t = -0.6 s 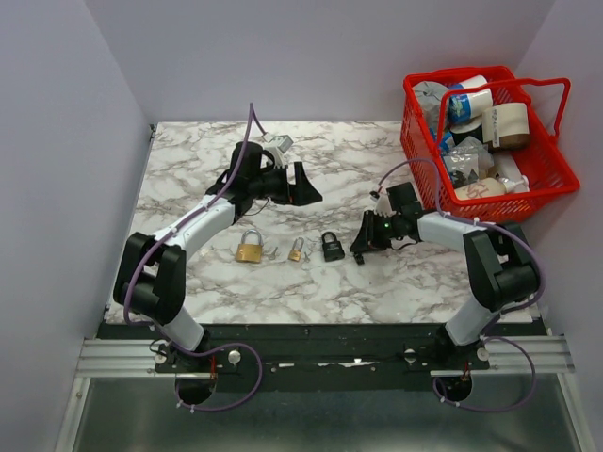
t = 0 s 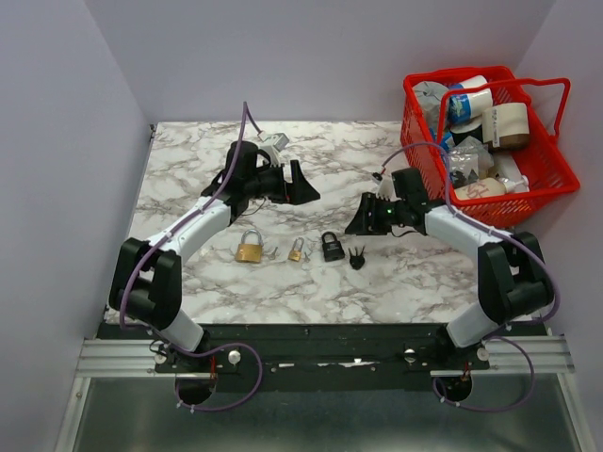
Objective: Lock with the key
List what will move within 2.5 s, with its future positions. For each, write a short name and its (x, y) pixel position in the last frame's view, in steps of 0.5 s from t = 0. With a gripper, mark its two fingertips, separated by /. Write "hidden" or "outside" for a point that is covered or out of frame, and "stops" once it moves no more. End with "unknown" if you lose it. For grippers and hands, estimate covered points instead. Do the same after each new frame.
robot's left gripper: (300, 192)/(319, 194) (295, 198)/(314, 203) (291, 202)/(310, 207) (279, 193)/(298, 195) (209, 156)/(237, 158) (209, 205)/(239, 212)
robot's right gripper: (346, 231)/(357, 233) (352, 243)/(357, 243) (352, 265)/(356, 266) (349, 238)/(358, 237) (372, 194)/(396, 178) (392, 218)/(420, 210)

